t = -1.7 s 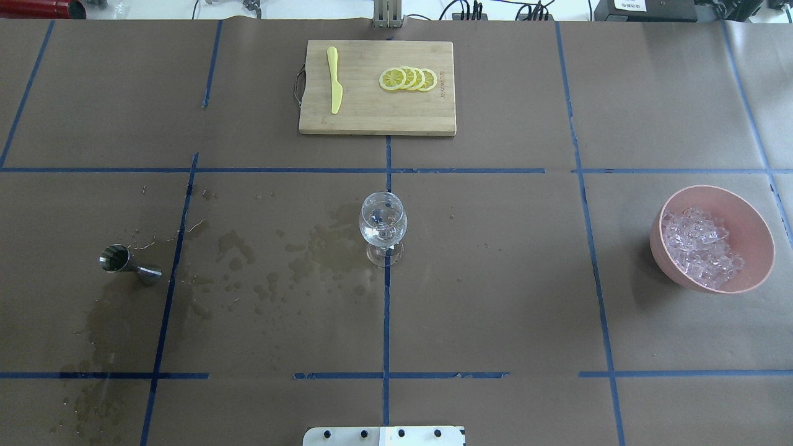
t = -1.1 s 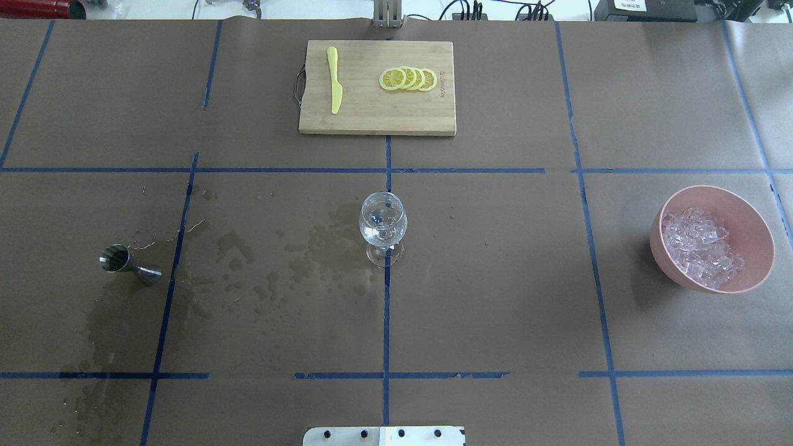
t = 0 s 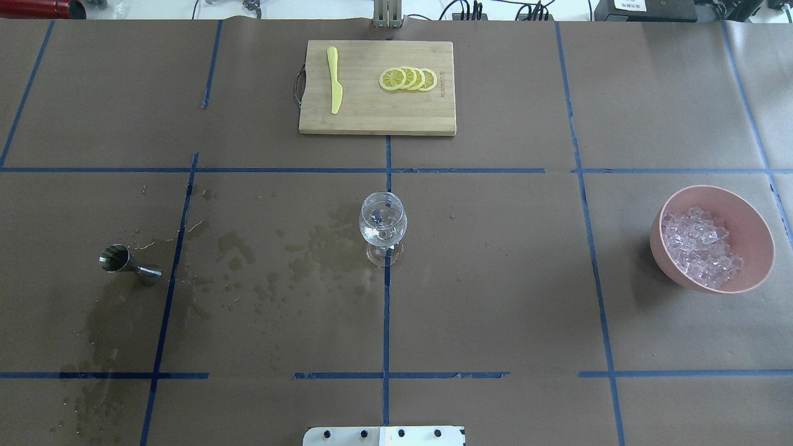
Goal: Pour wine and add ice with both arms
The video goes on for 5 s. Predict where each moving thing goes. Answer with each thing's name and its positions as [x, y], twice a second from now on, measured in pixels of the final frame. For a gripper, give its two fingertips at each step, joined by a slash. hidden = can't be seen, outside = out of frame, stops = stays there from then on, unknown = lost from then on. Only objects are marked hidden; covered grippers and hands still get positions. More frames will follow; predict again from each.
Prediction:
robot's left gripper: outside outside outside outside/[32, 162] [53, 163]/[91, 183] [90, 204]/[133, 220] [98, 236]/[143, 250] [95, 249]/[141, 261] [106, 260]/[150, 272] [113, 263]/[155, 274] [119, 263]/[152, 272]

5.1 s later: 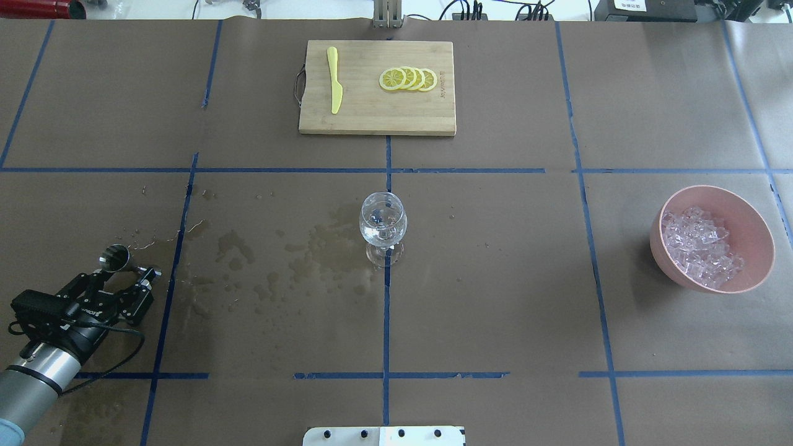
steel jigger: [129, 263] [129, 263] [129, 263] [129, 263] [130, 264] [128, 261] [123, 257] [131, 255] [179, 271] [232, 241] [284, 229]
robot's left gripper: [119, 263]/[152, 272] [118, 263]/[152, 271] [120, 262]/[154, 270] [127, 262]/[153, 268] [135, 262]/[147, 265] [136, 261]/[146, 264] [129, 256]/[139, 259] [137, 249]/[148, 255] [193, 265]/[201, 275] [240, 242]/[245, 253] [289, 237]/[293, 248]

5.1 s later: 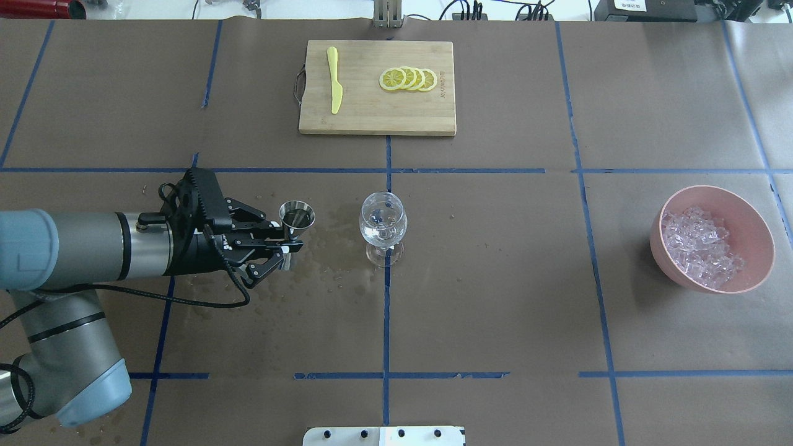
steel jigger: [294, 229] [329, 217] [337, 218] [343, 222] [346, 236] [352, 246] stops
robot's left gripper: [296, 236]/[300, 247] [327, 224]/[332, 234] [338, 222]/[345, 232] [340, 225]/[347, 235] [341, 238]/[348, 248] [348, 250]/[356, 260] stops

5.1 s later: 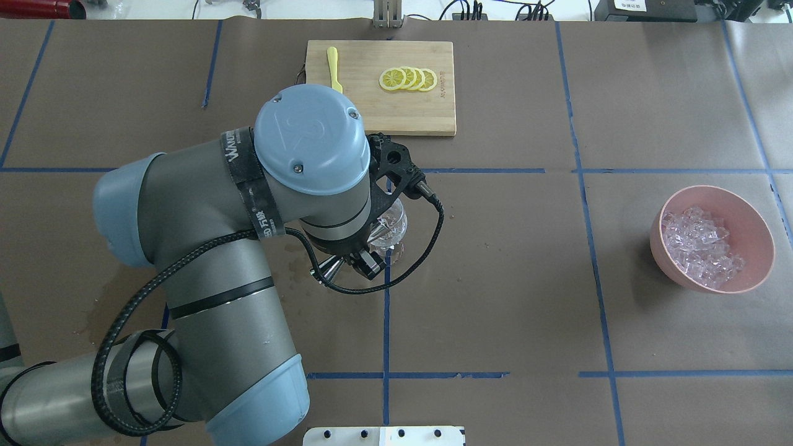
steel jigger: [351, 249] [348, 252] [355, 247] [362, 241] [367, 235] [333, 230] [293, 209] [242, 193] [182, 182] [131, 185] [122, 211]
robot's left gripper: [344, 251]/[353, 261] [340, 252]/[349, 261] [340, 251]/[349, 261] [346, 248]/[355, 258] [344, 245]/[353, 256] [325, 234]/[334, 245] [289, 207]/[297, 217] [240, 194]/[249, 204] [182, 191]/[191, 200] [127, 185]/[137, 191] [129, 216]/[140, 221]

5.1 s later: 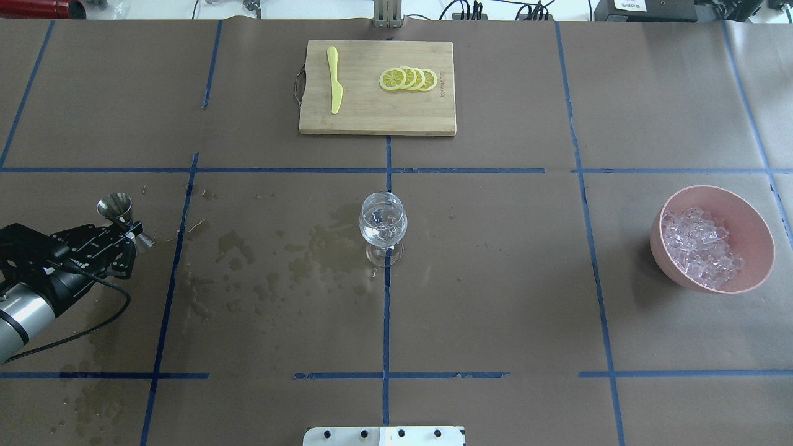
steel jigger: [124, 218] [121, 234] [127, 241] [133, 247] [136, 249] [139, 250] stops
robot's left gripper: [130, 222]/[140, 226] [127, 234]/[137, 238] [136, 243]/[146, 247] [140, 248]/[150, 251] [145, 250]/[155, 253] [146, 250]/[156, 253] [133, 249]/[166, 259] [121, 245]/[164, 257] [114, 236]/[157, 246] [107, 225]/[151, 239] [94, 197]/[141, 216]

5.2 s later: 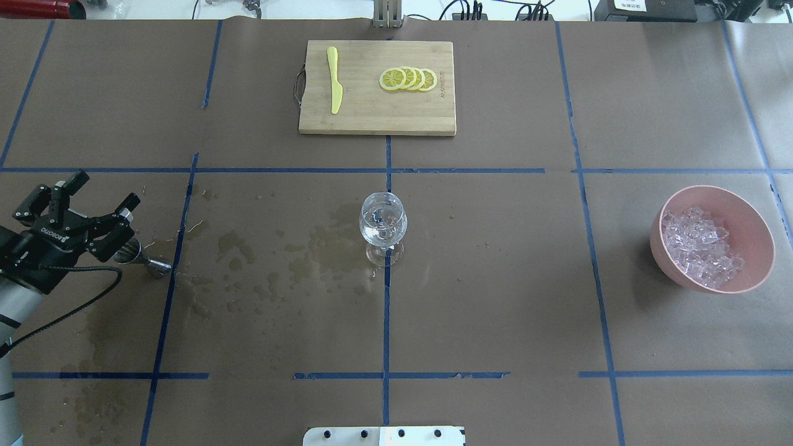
robot's left gripper: [88, 173]/[136, 195] [73, 103]/[121, 135] outside/[40, 76] outside outside outside outside outside outside stops
robot's right gripper: outside outside outside outside outside outside outside outside [741, 184]/[790, 179] [700, 212]/[747, 205] [694, 237]/[736, 230]

